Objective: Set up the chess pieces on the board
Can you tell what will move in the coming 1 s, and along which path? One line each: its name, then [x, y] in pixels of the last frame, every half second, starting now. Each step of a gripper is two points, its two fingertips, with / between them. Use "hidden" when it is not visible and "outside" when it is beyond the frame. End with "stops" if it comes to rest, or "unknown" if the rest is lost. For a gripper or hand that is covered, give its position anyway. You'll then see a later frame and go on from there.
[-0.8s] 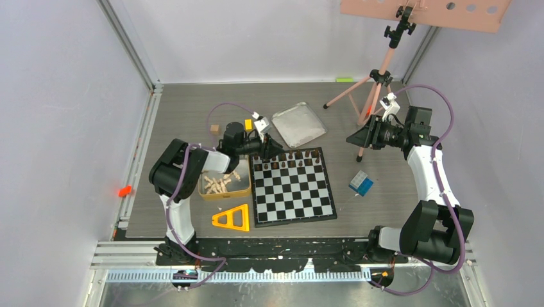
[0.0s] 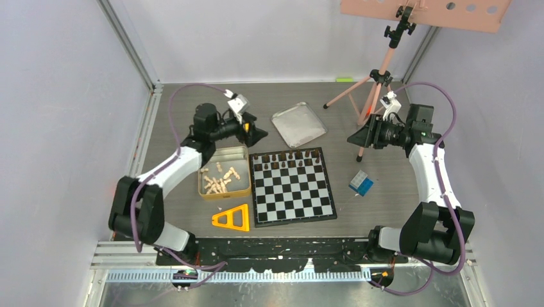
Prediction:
robot's left gripper: [256, 119]/[267, 132] [186, 119]/[211, 128] [164, 142]/[193, 149]
robot's right gripper: [349, 139]/[356, 139] [355, 131]/[374, 130] [357, 143]/[379, 143]

